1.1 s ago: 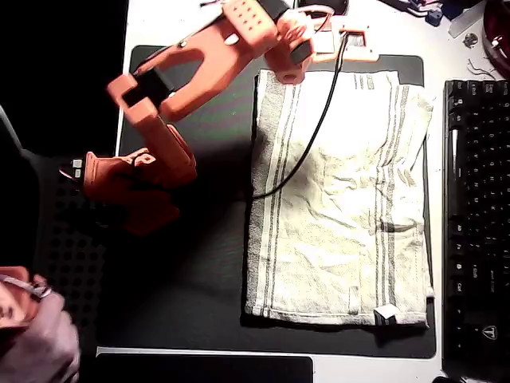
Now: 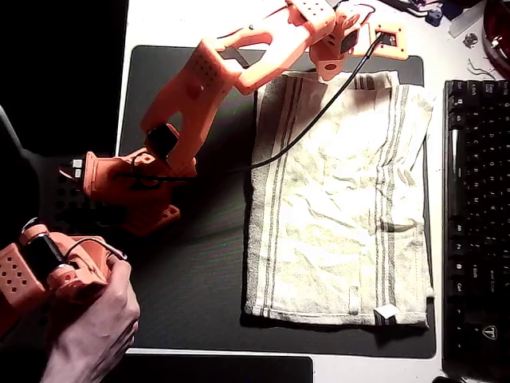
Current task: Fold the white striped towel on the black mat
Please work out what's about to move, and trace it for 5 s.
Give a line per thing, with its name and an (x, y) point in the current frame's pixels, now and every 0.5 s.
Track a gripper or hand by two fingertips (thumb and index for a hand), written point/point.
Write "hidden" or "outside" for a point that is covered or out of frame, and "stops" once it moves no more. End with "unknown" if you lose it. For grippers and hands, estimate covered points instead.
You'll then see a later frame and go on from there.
white striped towel: (338, 199) (338, 199) (338, 199) (338, 199) (338, 199) (338, 199) (338, 197) (338, 194) (339, 201) (340, 211) (340, 227)
human hand: (112, 256)/(116, 276) (117, 258)/(122, 279) (117, 267)/(122, 287) (113, 268)/(120, 292) (122, 271)/(126, 294) (120, 278)/(124, 300) (100, 282)/(104, 304) (80, 286)/(85, 308) outside outside outside
gripper: (332, 74)/(332, 65) (334, 76)/(334, 69) (334, 76)/(334, 76) (334, 80)/(334, 68) (341, 81)/(341, 68) (336, 90)/(337, 79) (337, 88)/(337, 87) (335, 74)/(335, 73) (339, 71)/(339, 70) (345, 109)/(345, 109) (349, 198)/(349, 197)

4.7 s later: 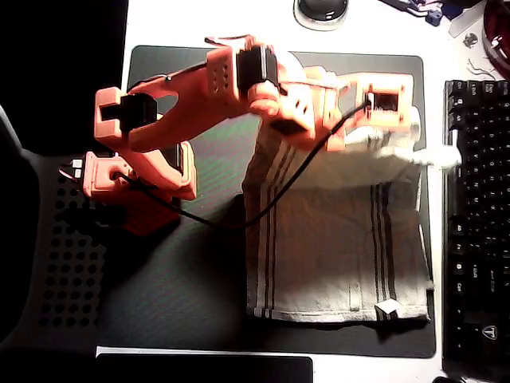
white striped towel: (340, 215) (340, 235) (340, 251) stops
gripper: (349, 142)/(349, 142) (346, 258)/(346, 257) (319, 317)/(328, 301) (306, 271)/(314, 254) (282, 185)/(284, 170) (264, 185)/(264, 184) (254, 193)/(254, 193) (250, 198)/(250, 197) stops

